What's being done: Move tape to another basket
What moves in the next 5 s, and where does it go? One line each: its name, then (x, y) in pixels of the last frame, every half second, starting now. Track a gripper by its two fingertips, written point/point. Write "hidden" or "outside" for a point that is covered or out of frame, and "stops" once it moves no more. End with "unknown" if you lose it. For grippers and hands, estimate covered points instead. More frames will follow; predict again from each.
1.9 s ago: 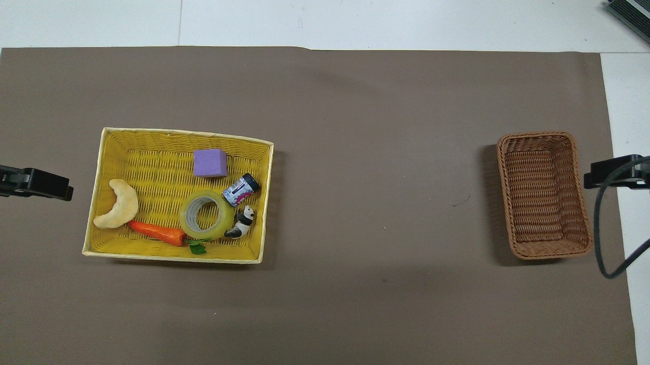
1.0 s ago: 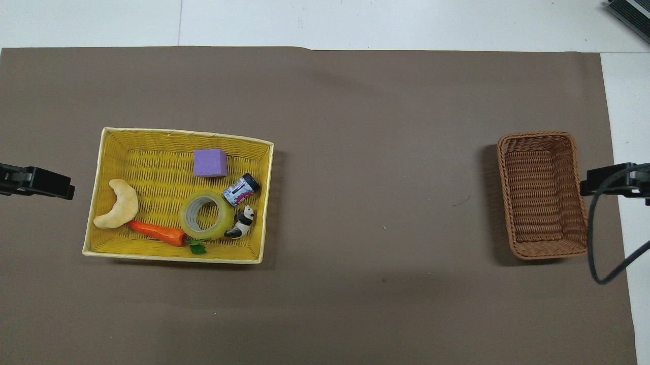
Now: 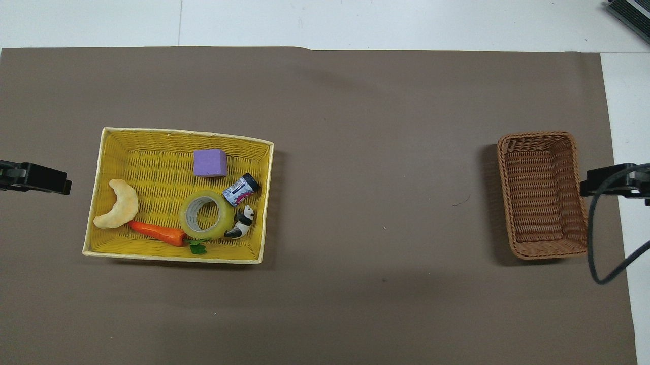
yellow tape roll: (207, 215) (207, 215) (207, 215) (207, 215) (207, 215) (207, 215) (207, 215) (207, 215) (207, 214) (197, 199) (175, 174)
robot's left gripper: (64, 186)/(5, 183) (70, 183)/(12, 179) (81, 179)/(24, 175) (100, 183)/(46, 173) (151, 194)/(106, 188) (195, 199)/(157, 200) (200, 205)/(163, 208) (200, 205)/(164, 208) (200, 216)/(180, 218) (184, 207)/(176, 208) (160, 176)/(150, 178)
robot's right gripper: (647, 198)/(586, 189) (647, 198)/(586, 189) (646, 198)/(585, 189) (646, 198)/(585, 189) (646, 198)/(585, 189) (646, 198)/(585, 189) (646, 198)/(585, 189) (647, 198)/(585, 189) (647, 198)/(585, 189) (646, 198)/(585, 189) (631, 199)/(573, 190)

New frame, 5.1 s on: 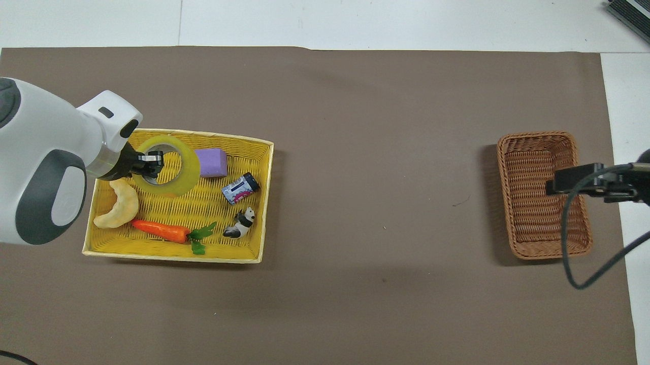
yellow tape roll: (168, 166) (170, 172) (201, 181) (261, 182) (280, 166) (294, 167) (297, 164) (339, 148) (449, 128) (527, 131) (534, 166)
robot's left gripper: (153, 172)/(143, 173) (152, 178)/(141, 178) (187, 186)/(176, 187) (247, 187)/(237, 189) (268, 172)/(259, 175) (278, 172)/(266, 175) (278, 163)/(238, 176) (246, 154)/(209, 172) (163, 151)/(118, 161) (90, 173)/(32, 166) (61, 182)/(0, 177)
robot's right gripper: (604, 195)/(549, 188) (474, 162)/(427, 161) (364, 163)/(322, 154) (308, 172)/(269, 154) (315, 174)/(278, 161) (305, 172)/(292, 168) (307, 169)/(307, 169) (331, 160)/(331, 160) (460, 135)/(460, 135) (529, 135)/(529, 135) (533, 170)/(533, 170)

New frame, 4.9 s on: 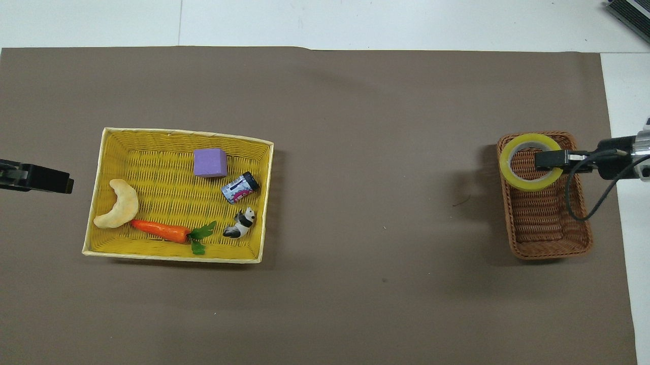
yellow tape roll: (531, 161) (548, 190) (546, 198) (547, 197) (550, 193) stops
robot's left gripper: (66, 185)/(5, 179) (56, 162)/outside stops
robot's right gripper: (530, 165)/(530, 165) (547, 191)/(546, 191) (549, 197)/(541, 198) (563, 188)/(543, 191) (577, 139)/(547, 143) (563, 122)/(522, 119) (576, 153)/(529, 143) (646, 201)/(589, 188) outside/(595, 201) outside/(607, 195) outside/(618, 194)

